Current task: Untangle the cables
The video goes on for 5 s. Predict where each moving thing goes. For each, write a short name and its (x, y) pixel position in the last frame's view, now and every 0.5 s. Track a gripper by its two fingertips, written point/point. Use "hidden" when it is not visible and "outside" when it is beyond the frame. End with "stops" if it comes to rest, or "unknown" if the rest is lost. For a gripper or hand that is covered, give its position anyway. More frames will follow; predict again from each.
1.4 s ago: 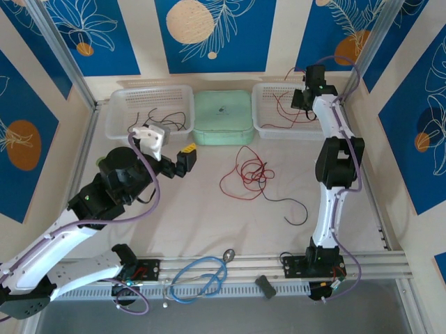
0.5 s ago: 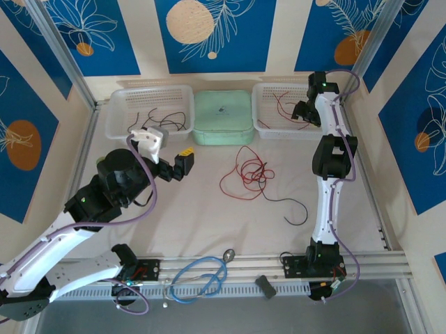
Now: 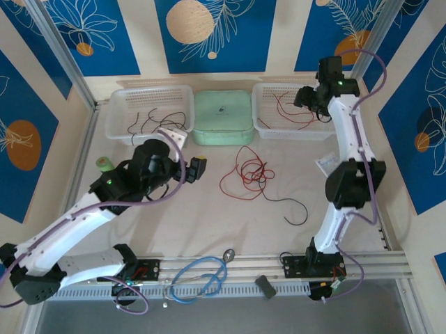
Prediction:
thin black cable: (282, 199) (282, 199) (282, 199) (282, 199) (280, 199) (278, 199) (277, 198) (273, 193) (265, 182) (257, 171) (242, 154)
robot's left gripper: (177, 147)/(202, 158) (201, 166)/(222, 175) (187, 161)/(210, 170) (185, 164)/(208, 174) (185, 165)/(208, 174) (180, 163)/(204, 172) (172, 163)/(197, 172) (173, 163)/(197, 172) (173, 163)/(197, 172) (179, 165)/(201, 174) (197, 165)/(215, 175)
robot's right gripper: (301, 104)/(319, 109) (284, 166)/(301, 170) (279, 213)/(295, 217) (282, 218)/(295, 221) (284, 219)/(287, 220) (274, 214)/(274, 214) (254, 192)/(259, 193) (256, 192)/(266, 193) (258, 186)/(259, 186) (254, 157)/(254, 157) (246, 143)/(246, 143)

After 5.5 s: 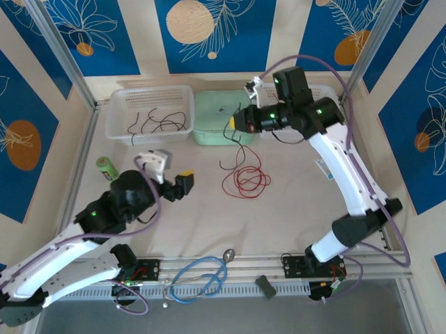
thin black cable: (233, 140) (200, 128) (170, 120) (155, 127) stops
coiled red cable: (251, 180) (251, 180) (251, 180) (251, 180) (251, 180) (251, 180) (251, 180) (251, 180) (251, 180) (252, 183) (240, 180)
robot's left gripper: (172, 161)/(192, 170) (143, 164)/(167, 171) (151, 165)/(174, 172) (150, 165)/(173, 172) (146, 166)/(169, 171) (157, 166)/(181, 172) (185, 178)/(205, 183) (219, 188)/(232, 190) (218, 191)/(230, 192) (223, 188)/(223, 188) (227, 153)/(227, 153)
robot's right gripper: (231, 125)/(232, 125) (178, 91)/(178, 91) (163, 115)/(163, 115) (162, 124)/(174, 117) (161, 123)/(171, 117) (192, 130)/(204, 127) (238, 160)/(250, 160) (258, 169)/(270, 170) (266, 172)/(278, 174) (267, 173)/(278, 175) (268, 179)/(278, 183)

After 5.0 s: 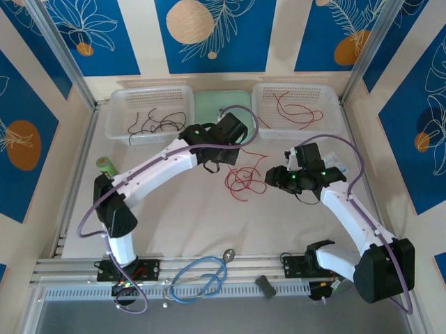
thin red cable: (246, 166) (244, 160) (243, 157) (241, 157) (238, 155) (235, 154) (230, 151) (225, 147) (218, 142) (211, 138) (225, 141)
coiled red cable: (240, 180) (240, 181) (237, 185) (234, 186) (232, 186) (231, 187) (235, 184) (244, 179) (250, 184) (255, 188) (258, 190)
robot's left gripper: (227, 153)/(227, 153) (229, 146)/(229, 146) (230, 140)/(230, 140) (227, 138)/(227, 138) (221, 136)/(221, 136) (221, 135)/(221, 135) (220, 133)/(220, 133) (193, 129)/(193, 129) (174, 122)/(174, 122) (178, 119)/(178, 119) (213, 119)/(213, 119)
robot's right gripper: (268, 179)/(278, 183) (262, 181)/(269, 187) (254, 166)/(262, 171) (242, 159)/(248, 162) (238, 161)/(245, 163) (234, 179)/(242, 175) (229, 160)/(237, 157) (248, 151)/(253, 150) (256, 162)/(261, 163) (262, 155)/(273, 156) (257, 154)/(269, 142)

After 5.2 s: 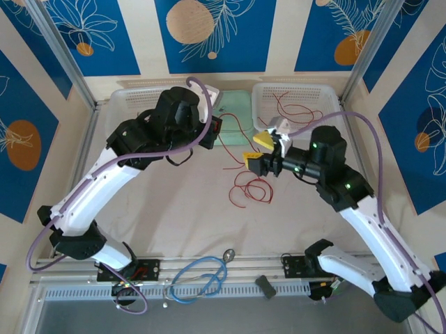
thin red cable: (236, 143) (237, 143) (242, 137) (260, 111) (286, 100) (294, 110) (292, 115) stops
robot's left gripper: (219, 121)/(219, 121) (223, 124)/(223, 124) (218, 126)/(218, 126) (197, 139)/(214, 147) (187, 150)/(205, 158) (188, 165)/(206, 171) (200, 179)/(217, 185) (216, 196)/(232, 201) (227, 203)/(241, 205) (228, 190)/(241, 193) (228, 191)/(232, 192)
robot's right gripper: (244, 153)/(255, 138) (237, 147)/(249, 136) (251, 135)/(251, 134) (274, 102)/(274, 102) (299, 98)/(299, 98) (299, 114)/(302, 114) (298, 108)/(312, 113) (305, 109)/(321, 115) (297, 127)/(312, 133) (293, 133)/(308, 138) (294, 134)/(308, 139)

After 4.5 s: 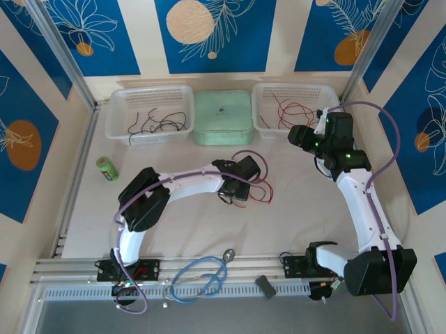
thin red cable: (249, 188) (249, 187) (249, 183) (252, 175) (225, 154) (191, 130) (187, 117) (189, 107) (194, 100) (207, 100) (225, 96)
robot's left gripper: (228, 190)/(241, 193) (228, 191)/(232, 192) (234, 174)/(234, 174) (240, 155)/(240, 155) (229, 142)/(229, 142) (179, 113)/(179, 113) (142, 85)/(142, 85) (158, 78)/(158, 78) (179, 80)/(179, 80) (189, 88)/(189, 88) (183, 96)/(200, 101)
robot's right gripper: (293, 133)/(308, 138) (294, 135)/(308, 139) (292, 142)/(305, 147) (270, 169)/(280, 176) (264, 175)/(274, 183) (266, 185)/(277, 192) (263, 192)/(275, 199) (263, 180)/(276, 185) (217, 123)/(231, 105) (218, 92)/(225, 83) (240, 77)/(240, 77)

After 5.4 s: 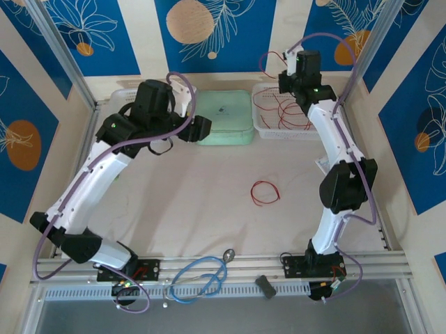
thin red cable: (274, 83) (287, 111) (291, 116) stops
coiled red cable: (265, 193) (265, 193) (265, 193) (265, 193) (265, 193) (265, 193) (267, 179) (273, 144) (295, 115) (302, 113) (298, 119)
robot's left gripper: (191, 116)/(209, 124) (202, 135)/(220, 145) (210, 142)/(229, 153) (229, 167)/(245, 177) (217, 168)/(236, 178) (203, 171)/(222, 180) (202, 170)/(221, 179) (198, 173)/(217, 182) (195, 176)/(213, 184) (171, 167)/(197, 177) (128, 164)/(157, 165)
robot's right gripper: (287, 74)/(288, 74) (302, 109)/(302, 109) (299, 121)/(307, 124) (308, 116)/(319, 121) (276, 195)/(287, 200) (266, 203)/(276, 208) (270, 203)/(278, 207) (280, 181)/(280, 181) (320, 112)/(320, 113) (315, 112)/(316, 113) (311, 124)/(322, 130)

